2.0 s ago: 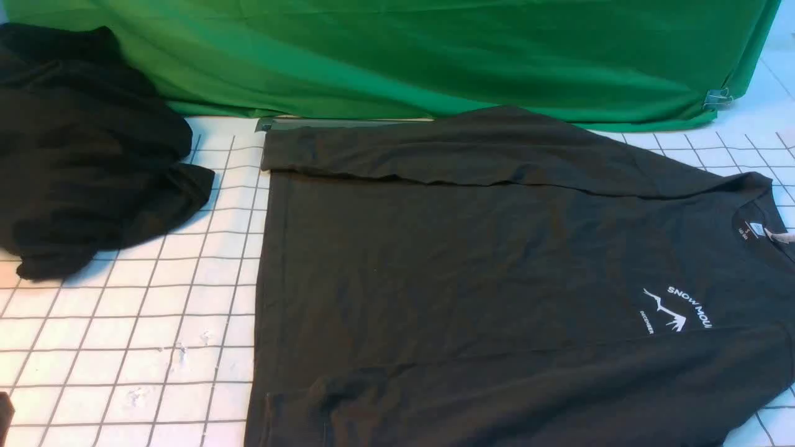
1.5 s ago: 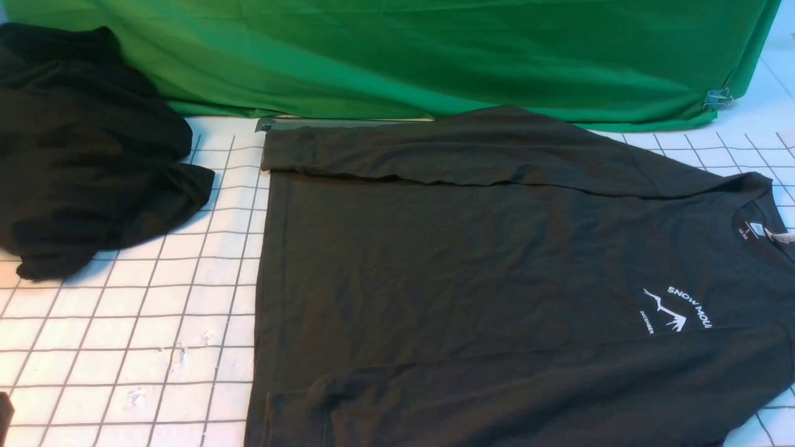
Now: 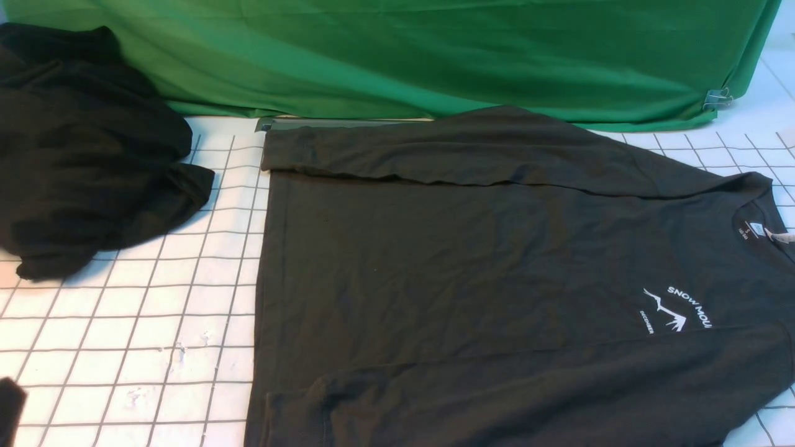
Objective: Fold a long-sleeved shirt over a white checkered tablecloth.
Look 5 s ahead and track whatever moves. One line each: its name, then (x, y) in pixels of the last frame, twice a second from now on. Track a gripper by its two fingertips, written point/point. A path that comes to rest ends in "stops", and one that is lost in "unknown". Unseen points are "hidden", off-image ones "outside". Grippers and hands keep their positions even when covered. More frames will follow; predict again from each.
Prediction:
dark long-sleeved shirt: (512, 298) (512, 298) (512, 298) (512, 298) (512, 298) (512, 298) (512, 298) (504, 288) (499, 281) stops
robot's left gripper: (8, 392)/(10, 391) (11, 368)/(10, 366) outside (206, 378)/(209, 378) (256, 381)/(286, 383) (269, 395)/(310, 397) (293, 404)/(297, 404) (319, 188)/(321, 188) (316, 169)/(317, 168) (288, 180)/(291, 179) (254, 154)/(283, 140)

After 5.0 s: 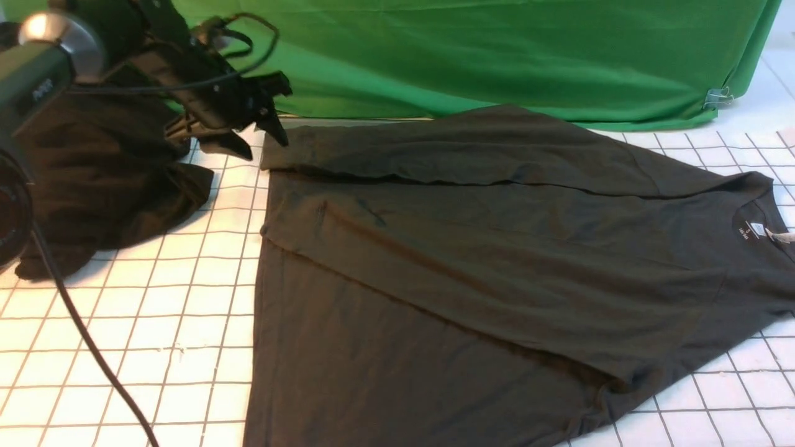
robot's left gripper: (254, 154)/(283, 140) (268, 179)/(289, 156) (273, 155)/(277, 151) (270, 59)/(271, 58) (293, 249)/(294, 249) (278, 340)/(297, 338) (208, 348)/(267, 348) outside outside (213, 415)/(215, 415) (197, 403)/(199, 403)
robot's right gripper: outside outside outside outside outside outside outside outside outside outside/(718, 434) (585, 411)/(620, 365)

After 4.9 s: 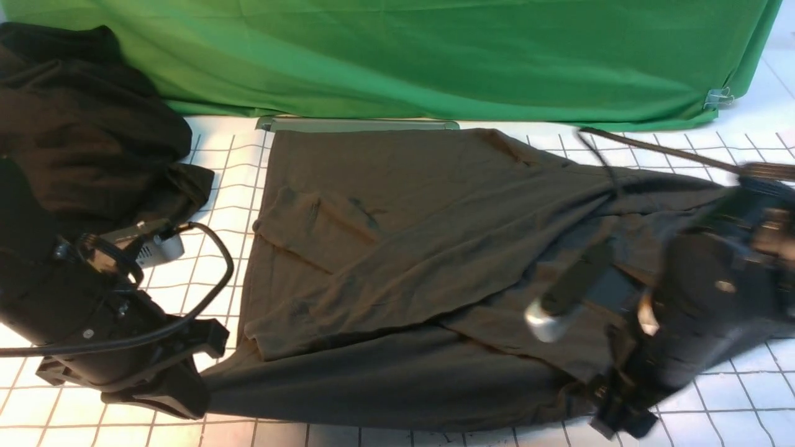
dark long-sleeved shirt: (489, 283) (489, 282) (491, 290) (494, 312) (496, 335) (505, 308) (503, 279) (498, 269) stops
robot's left gripper: (196, 405)/(198, 405) (198, 398)/(200, 398) (200, 380)/(201, 380) (179, 380)/(181, 380) outside (225, 274)/(226, 273) (279, 178)/(280, 178) (274, 180)/(275, 180) (263, 177)/(277, 171) (261, 121)/(295, 108) (290, 129)/(293, 127)
robot's right gripper: (605, 420)/(643, 377) (588, 424)/(612, 375) (603, 391)/(606, 387) (634, 432)/(637, 428) outside (668, 293)/(673, 291) (613, 207)/(617, 205) (558, 225)/(569, 219) (550, 202)/(577, 187) (680, 98)/(693, 88) outside

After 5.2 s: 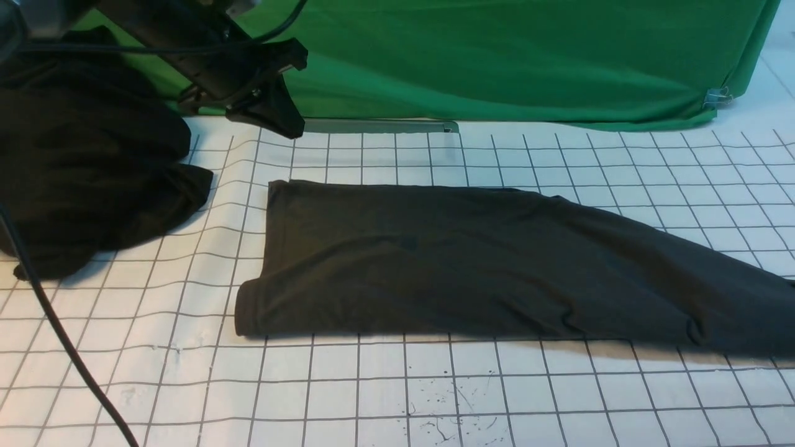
dark long-sleeved shirt: (497, 268) (497, 268) (497, 268) (509, 266) (512, 268) (512, 269) (512, 269) (540, 263) (559, 256) (498, 261) (479, 268)
robot's left gripper: (297, 129)/(298, 129) (297, 129)/(297, 129) (295, 130)/(296, 130) (295, 130)/(296, 130) (295, 130)/(296, 130) (295, 130)/(295, 130) (295, 130)/(295, 130) (286, 134)/(286, 134) (285, 135)/(285, 135) (288, 143)/(289, 143) (295, 148)/(296, 147)
robot's right gripper: outside outside outside outside outside outside outside outside (739, 73)/(743, 75) (377, 164)/(384, 166) (357, 161)/(404, 167)

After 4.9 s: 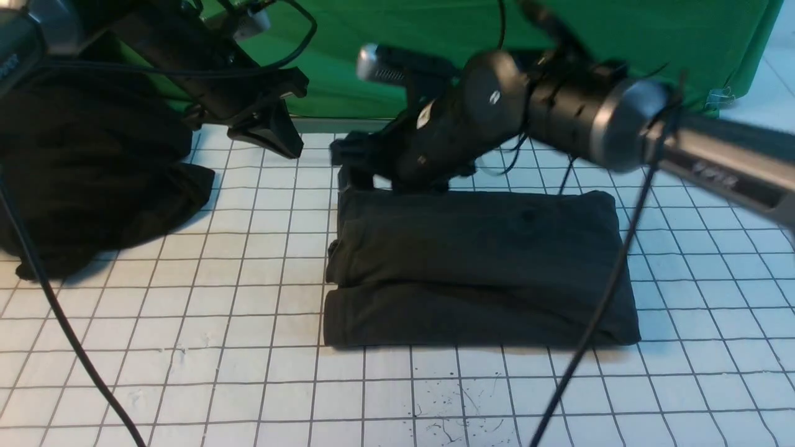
dark long-sleeved shirt: (479, 268) (479, 268) (479, 268) (480, 269) (483, 269) (488, 307) (488, 329) stops
robot's left gripper: (296, 150)/(297, 150) (252, 162)/(261, 161) (269, 323)/(314, 324) (310, 331)/(354, 329) (354, 321)/(355, 320) (340, 358)/(341, 358) (319, 375)/(332, 375) (305, 230)/(345, 234) (310, 216)/(323, 217) (315, 212)/(320, 212) (312, 212)/(317, 213)
robot's right gripper: (342, 178)/(388, 185) (600, 107)/(639, 100) (628, 315)/(681, 303) (599, 349)/(647, 340) (616, 341)/(621, 340) (650, 394)/(655, 393) (617, 412)/(657, 403) (651, 333)/(661, 329) outside outside outside

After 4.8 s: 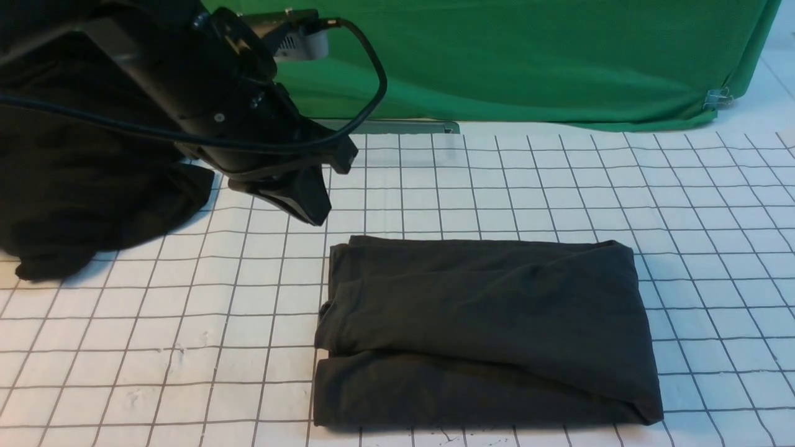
robot's left gripper: (315, 212)/(320, 213) (307, 212)/(313, 213) (305, 220)/(312, 221) (319, 220)/(327, 221) (315, 156)/(325, 157) (95, 213)/(104, 215) (28, 227)/(28, 227) (86, 311)/(86, 311) outside (1, 406)/(1, 406) outside

